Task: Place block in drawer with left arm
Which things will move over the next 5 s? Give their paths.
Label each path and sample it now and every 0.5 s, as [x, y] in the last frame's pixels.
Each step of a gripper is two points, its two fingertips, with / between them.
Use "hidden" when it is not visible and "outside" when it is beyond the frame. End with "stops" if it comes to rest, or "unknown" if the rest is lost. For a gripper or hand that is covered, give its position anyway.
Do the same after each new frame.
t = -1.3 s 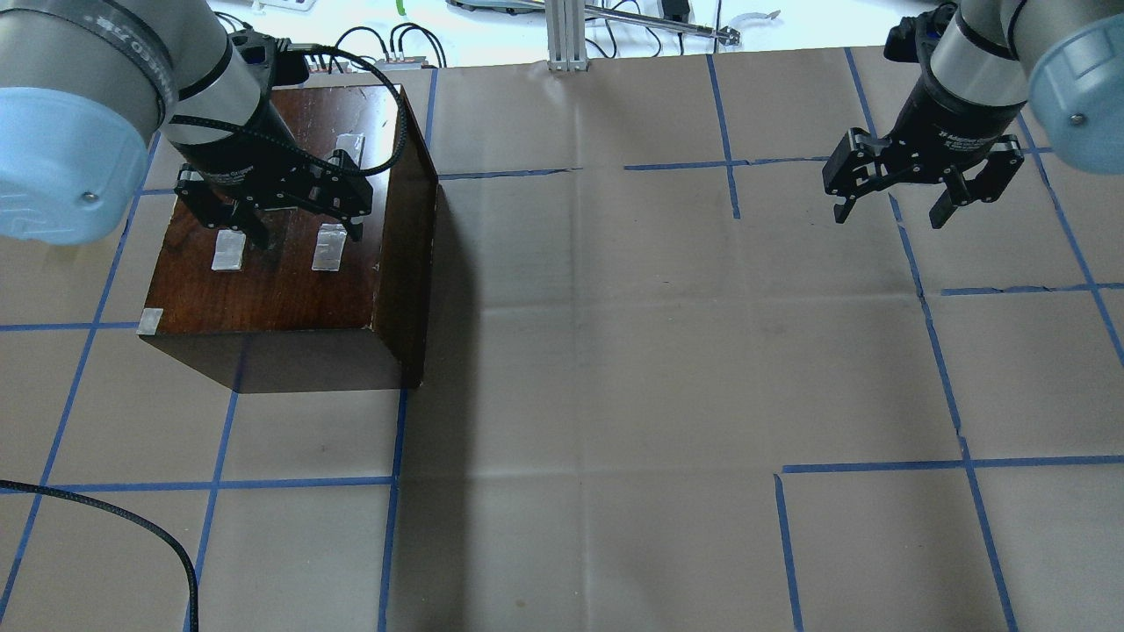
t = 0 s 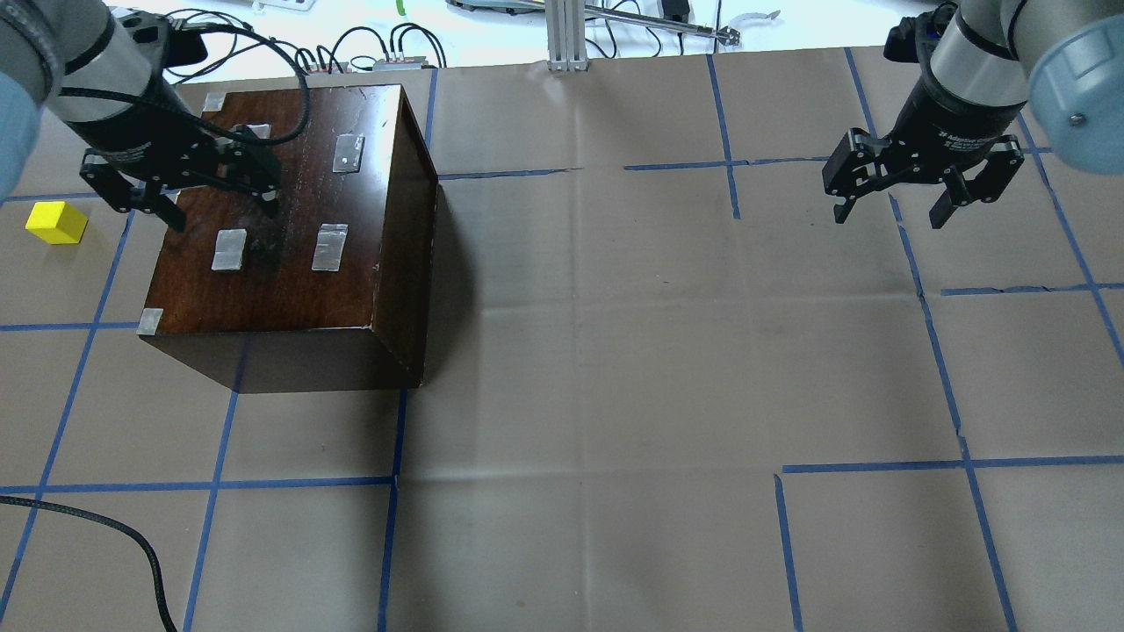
robot's left gripper: [187, 225]/[273, 213] [74, 220]/[155, 213] [39, 202]/[110, 202] [66, 207]/[125, 202] [75, 217]/[126, 204] [107, 232]/[154, 218] [135, 241]/[180, 228] [145, 244]/[189, 232] [147, 245]/[191, 233] [139, 242]/[183, 231] [111, 239]/[158, 230]

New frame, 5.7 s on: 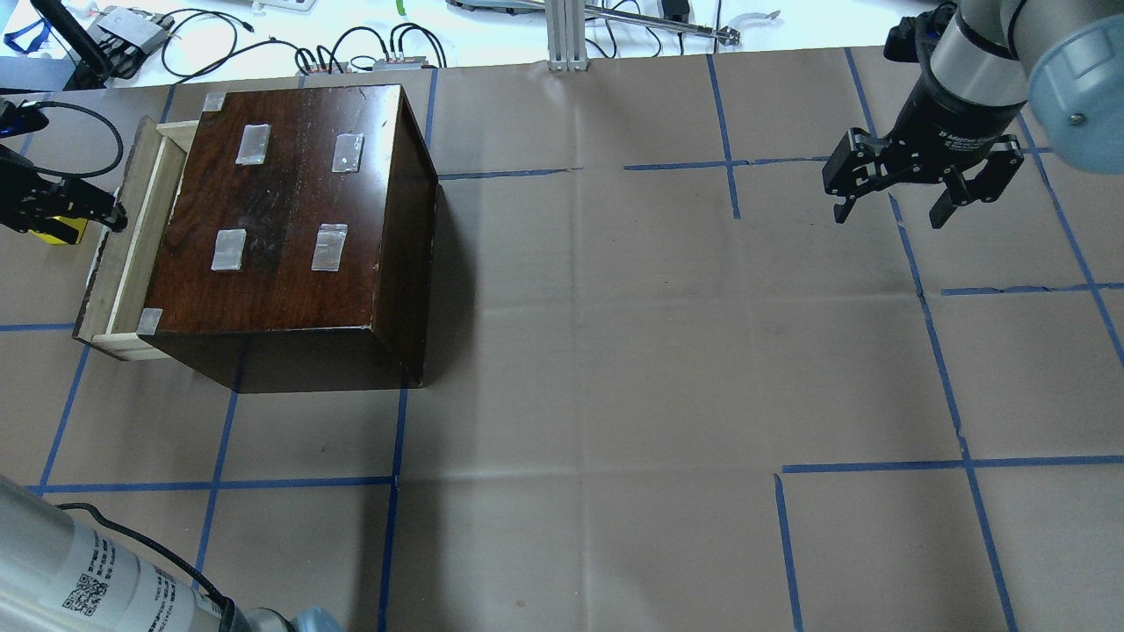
yellow block: [56, 223] [56, 223] [54, 222] [51, 221] [51, 221] [51, 221] [49, 222] [45, 223] [29, 217] [7, 209] [0, 214]
wooden drawer: [202, 233] [179, 234] [174, 234] stops
robot's left gripper: [79, 239]/[128, 230] [48, 237]/[97, 229] [15, 227]/[68, 220] outside/[40, 204] outside/[14, 166] outside/[32, 171] [23, 206]/[69, 204] [34, 225]/[74, 222] [23, 210]/[51, 208] outside/[17, 203] outside

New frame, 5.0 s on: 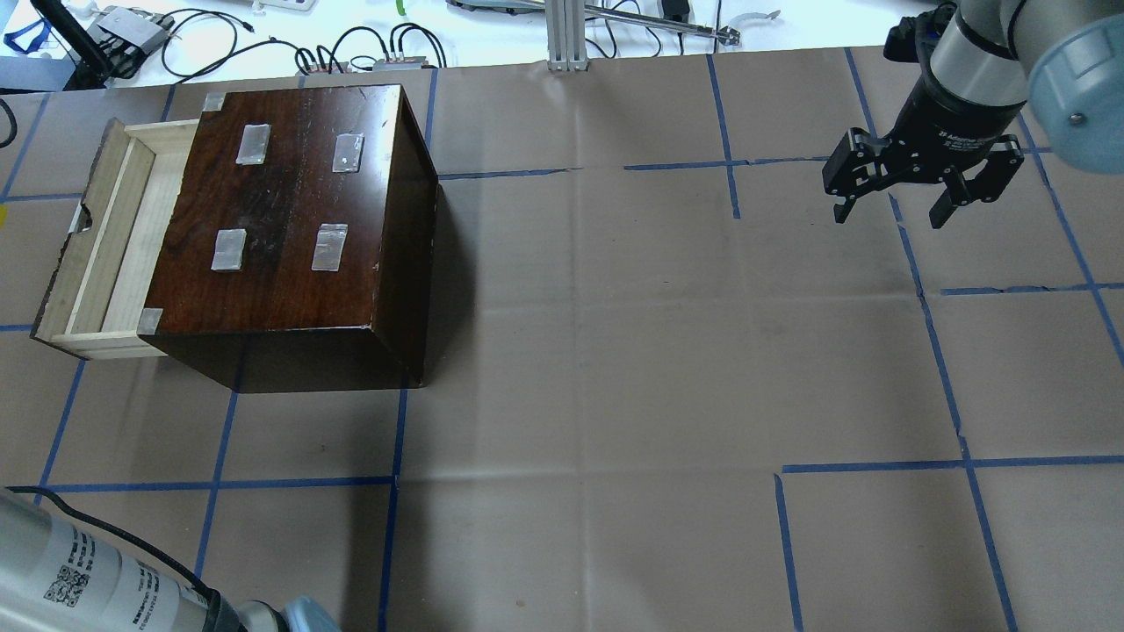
yellow block: [0, 214] [2, 210] [58, 194] [105, 205] [124, 224] [135, 232] [145, 236] [154, 239] stops
robot's left gripper: outside outside [40, 187]/[83, 184] [98, 207]/[139, 203] [118, 229]/[156, 225] [128, 235]/[165, 231] [117, 230]/[167, 224] [90, 213]/[157, 206] [71, 191]/[145, 180] [138, 168]/[217, 149] [246, 180]/[329, 165]

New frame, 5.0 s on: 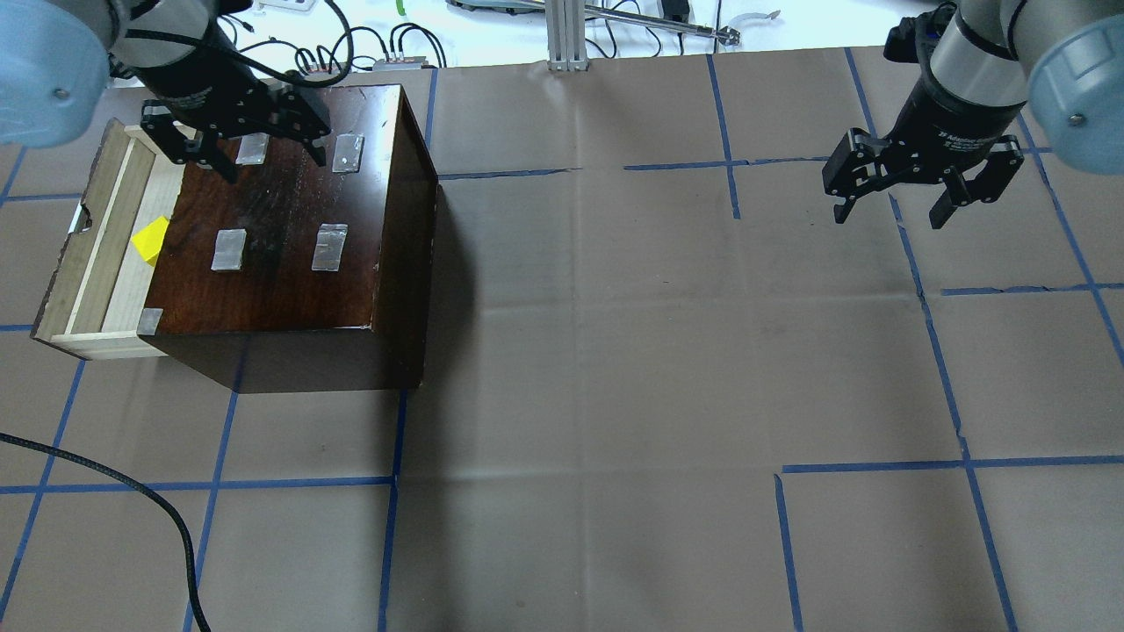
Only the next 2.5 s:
robot's left gripper: [241, 178]/[323, 162] [276, 234]/[361, 228] [262, 250]/[348, 253] [265, 251]/[351, 254] stops

